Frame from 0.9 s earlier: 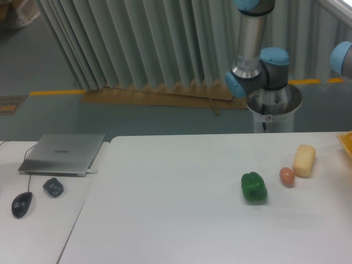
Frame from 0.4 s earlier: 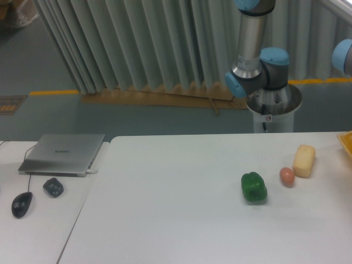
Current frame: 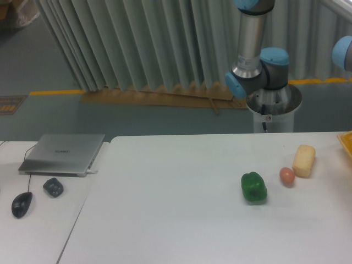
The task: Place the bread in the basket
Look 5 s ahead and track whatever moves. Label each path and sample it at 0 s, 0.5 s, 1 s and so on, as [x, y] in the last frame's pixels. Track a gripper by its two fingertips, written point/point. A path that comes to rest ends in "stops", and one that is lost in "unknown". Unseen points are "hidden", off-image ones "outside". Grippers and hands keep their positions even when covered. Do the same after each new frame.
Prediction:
gripper: outside outside outside outside outside outside/[336, 140] [345, 149]/[312, 143] [337, 152]/[305, 148] [320, 164]/[291, 158] [321, 154]/[295, 149] [311, 152]/[287, 147]

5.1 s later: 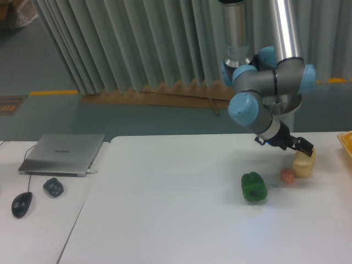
pale yellow bread loaf: [304, 161] [304, 161] [304, 161] [309, 163] [313, 160] [348, 148] hidden hidden hidden hidden hidden
gripper: [310, 153]/[286, 148] [311, 158]/[289, 152] [321, 166]/[297, 159] [315, 167]/[306, 164] [315, 162]/[308, 160] outside/[348, 145] outside outside outside outside outside

